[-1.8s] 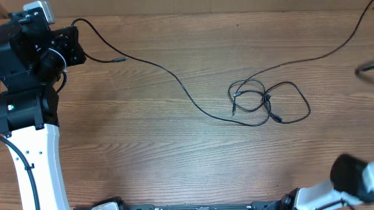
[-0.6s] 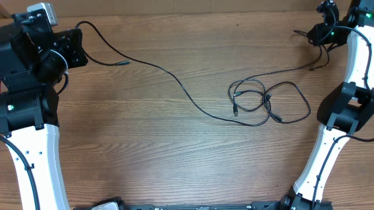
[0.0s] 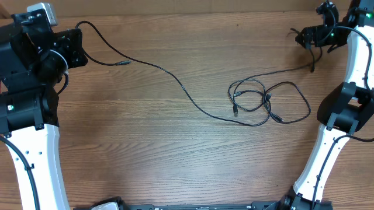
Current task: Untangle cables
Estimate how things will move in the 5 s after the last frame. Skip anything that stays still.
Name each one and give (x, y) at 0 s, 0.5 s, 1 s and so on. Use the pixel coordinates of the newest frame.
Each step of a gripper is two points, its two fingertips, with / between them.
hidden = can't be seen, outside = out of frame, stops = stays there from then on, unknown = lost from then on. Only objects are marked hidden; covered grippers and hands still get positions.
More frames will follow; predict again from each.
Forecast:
black cable with silver plugs: (179, 82) (179, 82) (180, 82) (169, 83) (153, 89) (153, 89) (153, 89) (158, 88) stops
black cable with black plugs: (279, 102) (279, 102) (279, 102) (279, 102) (279, 102) (279, 102) (279, 102) (282, 103) (281, 99) (277, 93) (276, 92)
robot's left gripper: (78, 33)/(79, 33) (79, 33)/(79, 33) (83, 36)/(83, 36) (35, 59)/(36, 59) (25, 85)/(25, 85) (27, 87)/(27, 87) (33, 82)/(34, 82) (37, 71)/(38, 71) (38, 71)/(38, 71) (41, 72)/(41, 72) (45, 68)/(45, 68)
robot's right gripper: (297, 40)/(319, 35) (299, 21)/(319, 12) (269, 42)/(287, 31) (261, 66)/(278, 58) (257, 89)/(274, 85) (263, 87)/(283, 90) (266, 81)/(290, 85) (274, 90)/(283, 91) (278, 92)/(278, 92) (296, 39)/(296, 39) (328, 0)/(329, 0)

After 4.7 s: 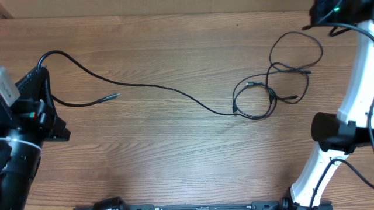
black cable with silver plugs: (160, 88) (160, 87) (160, 86) (161, 87) (163, 87) (165, 85) (165, 85) (165, 83) (161, 78) (157, 85) (155, 91)
black cable with black plugs: (276, 92) (276, 92) (276, 92) (276, 92) (276, 92) (276, 92) (277, 93) (273, 85) (279, 61) (291, 49) (310, 58)
robot's left gripper: (44, 70)/(44, 70) (45, 68)/(46, 68) (46, 68)/(46, 68) (47, 69)/(47, 69) (50, 67)/(51, 67) (59, 61)/(59, 61) stops
robot's right gripper: (313, 11)/(313, 11) (312, 4)/(343, 1) (307, 0)/outside (285, 36)/(314, 39) (259, 81)/(283, 85) (258, 77)/(282, 79) (271, 83)/(271, 83) (285, 57)/(285, 57) outside outside outside

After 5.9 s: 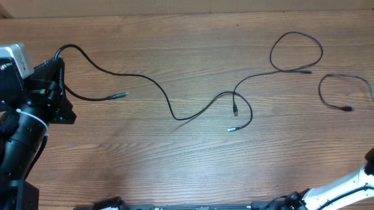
black cable with silver plugs: (155, 91) (155, 91) (155, 91) (155, 91) (155, 91) (155, 92) (157, 94) (156, 101) (139, 121) (133, 127) (134, 123)
black cable with black plugs: (347, 89) (348, 89) (351, 103) (352, 106) stops
robot's left gripper: (60, 62)/(60, 62) (60, 61)/(61, 61) (60, 61)/(61, 61) (60, 61)/(61, 61) (60, 61)/(61, 61) (61, 62)/(61, 62) (62, 64)/(63, 64) (64, 91)/(65, 91) (43, 147)/(43, 147) (38, 134)/(38, 134) (43, 115)/(43, 115)
robot's right gripper: outside outside outside outside outside (308, 56)/(330, 70) (269, 57)/(293, 66) (271, 66)/(296, 76) (254, 81)/(280, 88) (241, 110)/(267, 113) (232, 103)/(259, 107)

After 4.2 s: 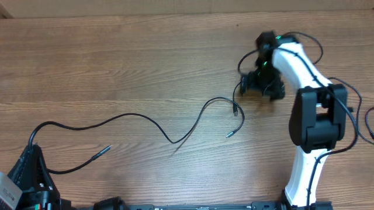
black cable with silver plugs: (132, 129) (133, 125) (134, 122) (135, 120) (135, 121) (135, 123) (133, 115) (131, 105) (138, 84) (169, 58) (203, 55)
robot's left gripper: (35, 146)/(36, 146) (42, 119)/(42, 119) (43, 115)/(43, 115) (43, 114)/(43, 114) (42, 114)/(43, 114) (43, 114)/(43, 114) (43, 115)/(43, 115) (42, 108)/(42, 108) (59, 65)/(59, 65) (140, 17)/(140, 17) (179, 10)/(179, 10)
robot's right gripper: (243, 98)/(269, 101) (235, 112)/(262, 115) (232, 93)/(259, 97) (223, 107)/(251, 109) (220, 128)/(243, 130) (228, 129)/(228, 129) (228, 93)/(228, 93) (216, 81)/(216, 81) (203, 61)/(203, 61) (218, 29)/(218, 29) (228, 40)/(228, 40)

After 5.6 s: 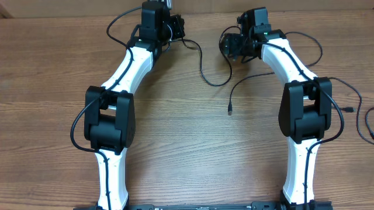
black cable with silver plugs: (209, 55) (209, 54) (209, 51) (202, 61) (200, 62) stops
robot's left gripper: (182, 20)/(183, 20) (180, 23)/(200, 18) (183, 6)/(205, 1) (153, 34)/(185, 35) (193, 43)/(223, 55) (202, 38)/(231, 47) (201, 51)/(228, 58) (200, 54)/(227, 60) stops
robot's right gripper: (221, 47)/(241, 48) (220, 49)/(242, 50) (235, 19)/(263, 20) (264, 45)/(296, 50) (304, 52)/(330, 71) (283, 61)/(308, 72) (290, 52)/(301, 76) (286, 62)/(293, 84) (291, 60)/(297, 78) (295, 70)/(295, 71) (296, 70)/(296, 70)

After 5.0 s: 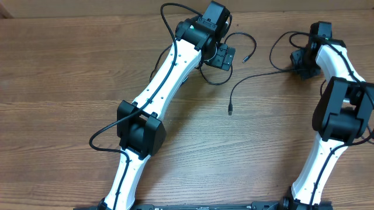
thin black USB cable: (281, 64) (283, 63) (290, 59) (296, 58) (296, 58) (295, 58) (295, 59) (296, 59) (299, 57) (298, 51) (290, 47)
robot's left gripper: (200, 54)/(227, 61) (200, 57)/(227, 65) (207, 62)/(232, 71) (224, 69)/(241, 88) (213, 89)/(234, 102) (221, 100)/(248, 105) (217, 108)/(241, 113) (229, 108)/(230, 109) (234, 103)/(234, 103) (243, 71)/(243, 71) (230, 51)/(230, 51)
robot's right gripper: (296, 70)/(296, 70) (309, 43)/(309, 43) outside outside outside (345, 1)/(345, 1) (344, 3)/(344, 3) (344, 5)/(344, 5) (344, 5)/(344, 5) (347, 9)/(347, 9) (320, 9)/(320, 9)

